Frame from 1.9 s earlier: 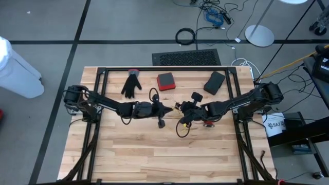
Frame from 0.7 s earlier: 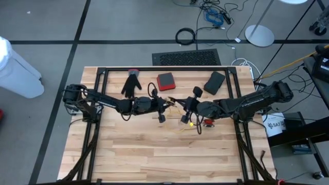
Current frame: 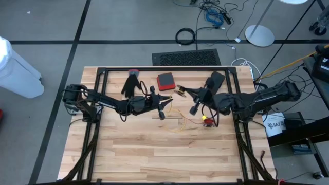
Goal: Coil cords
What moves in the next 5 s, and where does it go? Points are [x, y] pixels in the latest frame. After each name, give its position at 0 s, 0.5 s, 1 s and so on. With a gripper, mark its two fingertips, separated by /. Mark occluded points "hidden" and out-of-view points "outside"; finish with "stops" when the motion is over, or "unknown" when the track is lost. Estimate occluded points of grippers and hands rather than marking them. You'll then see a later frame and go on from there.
yellow wire spool: [180, 91] [181, 91] [182, 90] [182, 89] [181, 90] [179, 90] [177, 90] [172, 90] [174, 94] [178, 100] [183, 106]
robot's left gripper: [172, 98]/[173, 100] [174, 100]/[174, 102] [175, 102]/[176, 104] [175, 104]/[176, 107] [174, 105]/[174, 106] [175, 106]/[175, 107] [179, 106]/[179, 107] stops
robot's right gripper: [186, 89]/[186, 89] [187, 87]/[187, 87] [187, 87]/[187, 87] [187, 86]/[187, 86] [187, 86]/[187, 86] [187, 86]/[187, 86] [180, 87]/[180, 87] [174, 88]/[174, 88] [176, 92]/[176, 92] [179, 98]/[179, 98] [185, 104]/[185, 104]

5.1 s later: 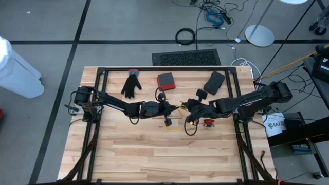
yellow wire spool: [184, 107] [184, 109] [184, 107] [186, 102] [189, 97] [191, 93] [190, 92] [187, 91] [180, 90] stops
robot's left gripper: [178, 107]/[178, 107] [177, 104]/[177, 104] [177, 103]/[177, 104] [175, 100]/[176, 102] [176, 98]/[177, 100] [177, 95]/[178, 98] [177, 96]/[178, 97] [179, 96]/[179, 96] [179, 98]/[179, 98] [178, 98]/[179, 99] [176, 102]/[177, 104]
robot's right gripper: [185, 104]/[185, 104] [186, 107]/[186, 107] [185, 105]/[185, 105] [190, 98]/[190, 98] [193, 92]/[193, 92] [196, 88]/[196, 88] [196, 87]/[196, 87] [191, 88]/[191, 88] [184, 86]/[184, 86] stops

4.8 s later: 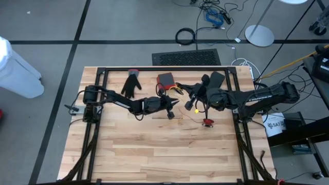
yellow wire spool: [178, 89] [178, 89] [178, 89] [178, 89] [178, 89] [179, 89] [181, 87] [188, 84] [191, 86] [190, 85] [188, 86]
robot's left gripper: [178, 101]/[179, 103] [176, 98]/[177, 100] [175, 95]/[178, 99] [175, 92]/[178, 96] [178, 96]/[180, 98] [180, 98]/[180, 98] [179, 98]/[180, 100] [179, 91]/[180, 93] [177, 94]/[178, 97] [178, 96]/[179, 99] [176, 94]/[177, 98]
robot's right gripper: [183, 85]/[183, 85] [183, 85]/[183, 85] [183, 86]/[183, 86] [183, 85]/[183, 85] [183, 85]/[183, 85] [183, 85]/[183, 85] [186, 82]/[186, 82] [194, 82]/[194, 82] [196, 81]/[196, 81] [196, 80]/[196, 80] [193, 81]/[193, 81]

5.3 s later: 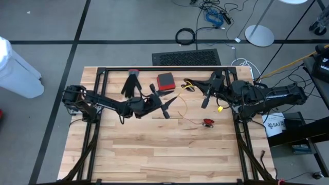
yellow wire spool: [188, 86] [188, 86] [187, 89] [186, 91] [184, 93] [172, 88] [170, 83] [173, 77] [173, 79] [173, 82] [176, 86]
robot's left gripper: [174, 91]/[177, 97] [178, 92]/[181, 97] [178, 89]/[179, 91] [177, 86]/[177, 86] [178, 88]/[178, 88] [179, 89]/[179, 89] [179, 90]/[179, 90] [180, 93]/[180, 94] [181, 96]/[181, 97] [182, 98]/[182, 99] [180, 99]/[181, 105]
robot's right gripper: [193, 81]/[193, 81] [193, 81]/[193, 81] [191, 83]/[191, 83] [190, 87]/[190, 87] [189, 88]/[189, 88] [175, 84]/[175, 84] [173, 76]/[173, 76] [177, 70]/[177, 70] [176, 67]/[176, 67] [174, 75]/[174, 75] [174, 78]/[174, 78]

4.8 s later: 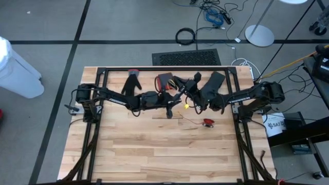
yellow wire spool: [173, 84] [180, 88] [188, 91] [192, 102] [192, 109] [190, 111] [189, 111] [188, 111] [187, 110] [187, 109] [186, 107]
robot's left gripper: [181, 100]/[181, 102] [180, 101]/[181, 108] [180, 103]/[179, 111] [179, 97]/[179, 105] [180, 99]/[180, 106] [182, 100]/[182, 107] [186, 102]/[185, 109] [186, 104]/[185, 108] [185, 107]/[185, 107] [185, 104]/[185, 104] [184, 103]/[184, 103]
robot's right gripper: [174, 77]/[174, 77] [177, 78]/[177, 78] [189, 85]/[189, 85] [192, 98]/[192, 98] [190, 103]/[190, 103] [188, 105]/[188, 105] [187, 106]/[187, 106] [186, 105]/[186, 105] [186, 105]/[186, 105] [189, 101]/[190, 97] [192, 109]/[193, 104]

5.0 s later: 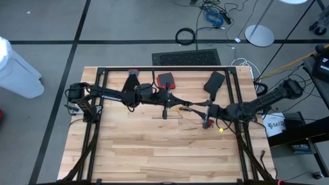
yellow wire spool: [186, 107] [186, 107] [186, 107] [186, 108] [184, 107] [180, 105] [179, 101] [179, 98] [181, 94] [181, 94] [179, 97]
robot's left gripper: [184, 103]/[184, 103] [184, 103]/[184, 103] [184, 103]/[184, 103] [184, 103]/[184, 103] [183, 105]/[183, 105] [179, 101]/[179, 101] [177, 98]/[177, 98] [179, 94]/[179, 94] [179, 91]/[179, 91] stops
robot's right gripper: [192, 109]/[193, 104] [192, 115]/[193, 111] [190, 116]/[192, 113] [188, 112]/[189, 110] [188, 111]/[188, 111] [190, 111]/[190, 111] [189, 110]/[189, 110] [178, 107]/[178, 107] [172, 105]/[172, 105] [174, 103]/[174, 103] [177, 102]/[177, 102]

